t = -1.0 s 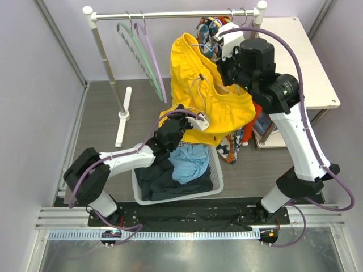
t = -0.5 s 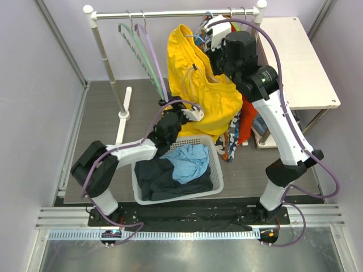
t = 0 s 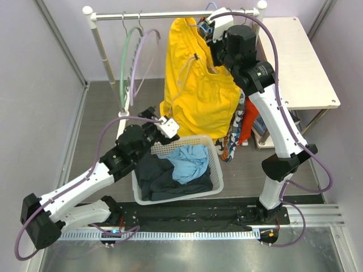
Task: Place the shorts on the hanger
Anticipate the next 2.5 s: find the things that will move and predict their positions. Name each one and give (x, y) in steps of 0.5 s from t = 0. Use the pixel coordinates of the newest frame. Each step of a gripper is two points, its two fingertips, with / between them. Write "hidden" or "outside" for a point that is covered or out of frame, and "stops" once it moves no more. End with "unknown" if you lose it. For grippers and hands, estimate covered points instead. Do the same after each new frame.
mint green hanger: (129, 61) (129, 52) (129, 56) (128, 58) (131, 59) (137, 56)
lilac hanger: (143, 60) (143, 50) (147, 57) (144, 57) (147, 60) (152, 57)
robot's left gripper: (157, 107)/(173, 125) (160, 130)/(172, 151) (156, 130)/(170, 149) (146, 138)/(160, 156) (121, 139)/(138, 156) (101, 153)/(120, 168)
robot's right gripper: (213, 48)/(213, 48) (210, 45)/(211, 45) (208, 47)/(212, 46) (198, 52)/(217, 43) (217, 78)/(240, 59) (237, 141)/(255, 123)

